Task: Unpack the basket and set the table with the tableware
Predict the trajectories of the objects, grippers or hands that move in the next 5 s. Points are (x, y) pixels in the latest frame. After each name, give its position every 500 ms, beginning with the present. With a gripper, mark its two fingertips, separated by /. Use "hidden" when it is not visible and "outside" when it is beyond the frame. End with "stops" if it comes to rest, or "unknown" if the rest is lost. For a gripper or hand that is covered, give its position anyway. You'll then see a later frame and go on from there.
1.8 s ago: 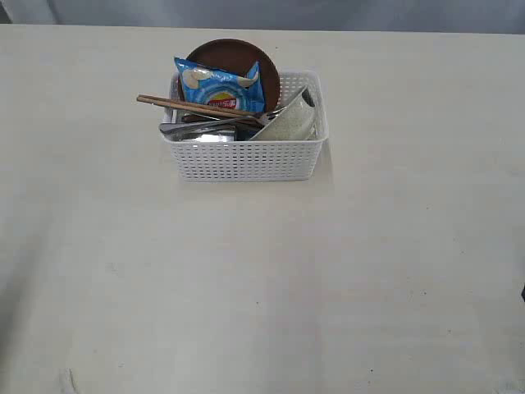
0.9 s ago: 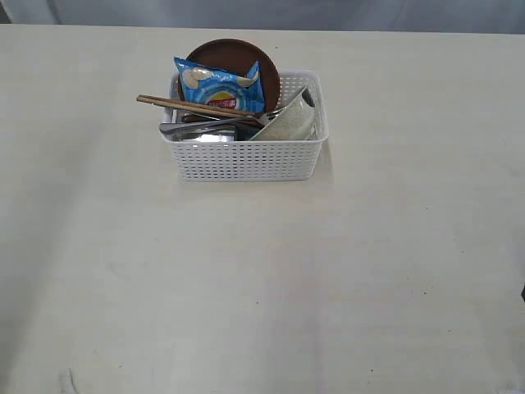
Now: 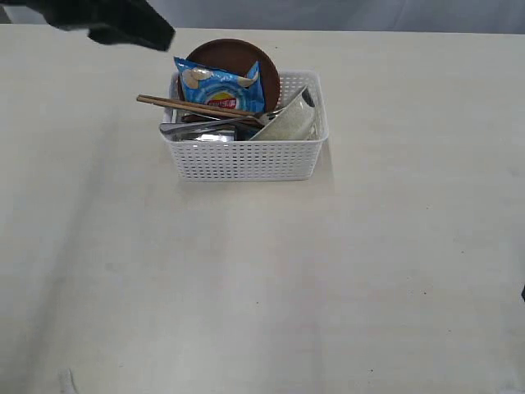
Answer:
robot's left gripper: (150, 33)/(171, 45) (173, 111)/(187, 135) (208, 117)/(221, 138) (222, 108)/(236, 128) (216, 103)/(228, 125) (225, 113)/(236, 134) (231, 124)/(231, 124) (218, 121)/(218, 121) (193, 66)/(209, 93) (174, 63)/(186, 100) (163, 85)/(166, 122)

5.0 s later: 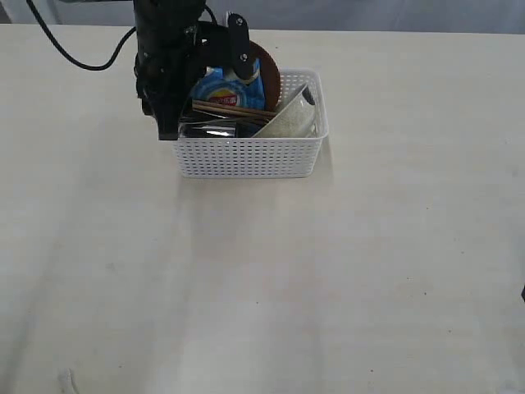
blue Lay's chips bag: (221, 91) (221, 91) (221, 91) (221, 91) (218, 91) (212, 91) (212, 92) (209, 89) (207, 81) (213, 83) (217, 85)
wooden chopstick: (205, 104) (205, 104) (205, 104) (206, 103) (205, 101) (198, 92) (190, 73) (180, 45) (159, 12) (160, 2) (158, 36)
wooden chopstick: (203, 108) (203, 108) (203, 108) (205, 107) (205, 106) (199, 96) (191, 77) (182, 49) (161, 16) (163, 3) (160, 38)
steel table knife: (215, 116) (215, 116) (215, 116) (215, 115) (212, 112) (205, 104) (194, 89) (179, 63) (162, 35) (165, 31) (148, 73)
reddish-brown wooden spoon: (231, 120) (231, 120) (231, 120) (231, 119) (229, 117) (227, 111) (228, 103) (225, 112) (223, 120) stops
round brown plate: (230, 80) (230, 80) (230, 80) (230, 80) (226, 79) (220, 79) stops
speckled ceramic bowl: (287, 119) (287, 119) (287, 119) (287, 119) (283, 119) (277, 118) stops
robot's left gripper: (163, 85)/(166, 122) (176, 79)/(178, 113) (166, 76)/(169, 110) (173, 90)/(176, 123) (174, 99)/(175, 105) (160, 87)/(160, 93) (138, 63)/(139, 69) (122, 43)/(123, 50) (97, 21)/(101, 29) (114, 25)/(118, 32) (114, 28)/(119, 34)

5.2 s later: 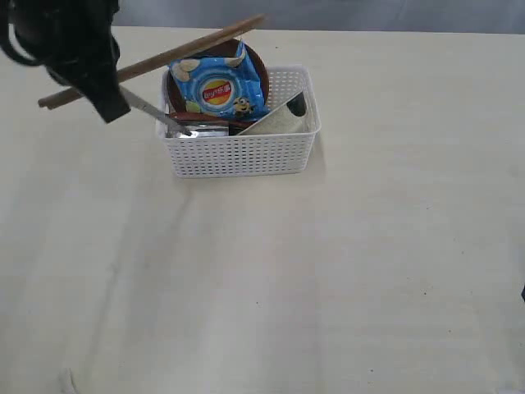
wooden chopstick: (154, 60) (41, 25) (46, 88) (54, 134) (57, 178) (58, 196) stops
wooden chopstick: (156, 64) (43, 28) (48, 91) (53, 130) hidden (0, 167) (0, 167) (0, 167) (0, 167) (0, 173) (15, 179)
steel table knife: (135, 100) (57, 51) (37, 133) (59, 164) (81, 187) (89, 196) stops
robot's left gripper: (93, 86)/(98, 93) (0, 42)/(8, 49) (14, 145)/(22, 148) (35, 181)/(43, 183) (48, 223)/(69, 226) (53, 182)/(92, 193) (36, 117)/(68, 119) outside outside outside (20, 169)/(23, 169)

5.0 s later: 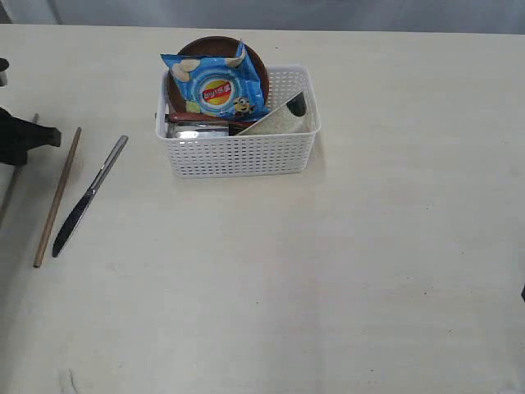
wooden chopstick: (58, 196) (58, 196) (58, 196) (58, 196) (58, 196) (53, 197) (47, 197) (53, 196) stops
wooden chopstick: (15, 179) (25, 181) stops
steel table knife: (89, 196) (89, 196) (89, 196) (89, 196) (89, 196) (82, 203) (76, 218) (89, 235) (101, 228) (112, 221) hidden
robot's left gripper: (20, 169)/(23, 169) (25, 175)/(42, 175) (17, 171)/(46, 170) (101, 154)/(127, 160) (106, 161)/(130, 168) (114, 169)/(121, 171) (116, 180)/(122, 183) (147, 220)/(149, 226) (152, 237)/(149, 244) (166, 249)/(159, 255) (166, 252)/(158, 256)

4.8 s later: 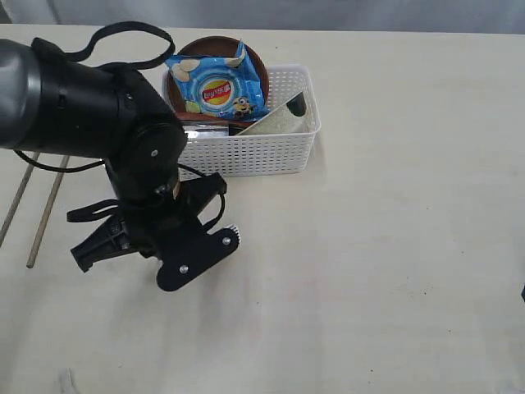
reddish-brown wooden spoon: (223, 120) (223, 120) (223, 120) (223, 120) (223, 120) (223, 120) (223, 120) (226, 116) (230, 110) (231, 108) (225, 118)
robot's left gripper: (173, 251)/(165, 255) (167, 259)/(146, 270) (184, 244)/(152, 270) (170, 210)/(179, 246) (187, 111)/(215, 120) (199, 87)/(216, 115) (208, 91)/(222, 120) (204, 103)/(210, 134) (200, 115)/(199, 146) (201, 129)/(201, 129) (216, 119)/(216, 120)

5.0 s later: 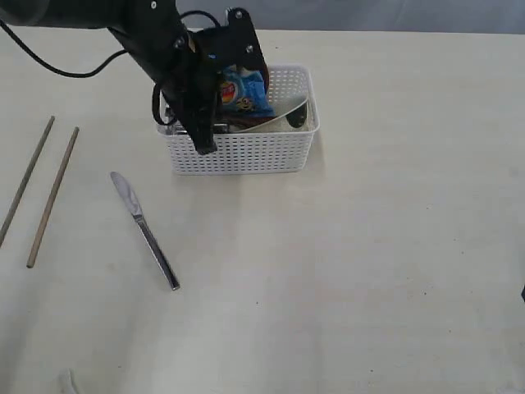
blue Lay's chips bag: (221, 84) (221, 84) (221, 85) (221, 85) (225, 84) (229, 84) (230, 84) (230, 84) (231, 85) (230, 88) (233, 70)
robot's left gripper: (216, 119)/(216, 120) (122, 82)/(122, 82) (149, 117)/(158, 109) (154, 109)/(155, 108) (171, 112)/(171, 111) (161, 86)/(161, 86) (229, 77)/(231, 86) (232, 65)/(231, 106) (224, 41)/(229, 82) (237, 54)/(240, 84) (237, 71)/(237, 72)

